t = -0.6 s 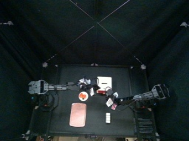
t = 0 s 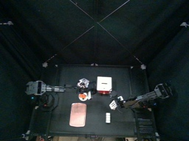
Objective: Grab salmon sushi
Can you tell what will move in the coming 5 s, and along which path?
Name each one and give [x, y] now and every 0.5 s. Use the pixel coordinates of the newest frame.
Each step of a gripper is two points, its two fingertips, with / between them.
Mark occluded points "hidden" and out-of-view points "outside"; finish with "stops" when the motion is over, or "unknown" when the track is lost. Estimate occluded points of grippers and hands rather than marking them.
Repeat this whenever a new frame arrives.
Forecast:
robot's right gripper: [109, 102]/[109, 102] [114, 104]/[114, 104] [115, 105]/[116, 105] [112, 107]/[118, 104] [111, 105]/[116, 103] [111, 105]/[117, 103] [113, 105]/[118, 103] [113, 105]/[119, 103] [113, 105]/[119, 103] [114, 105]/[120, 105] [113, 105]/[119, 105]

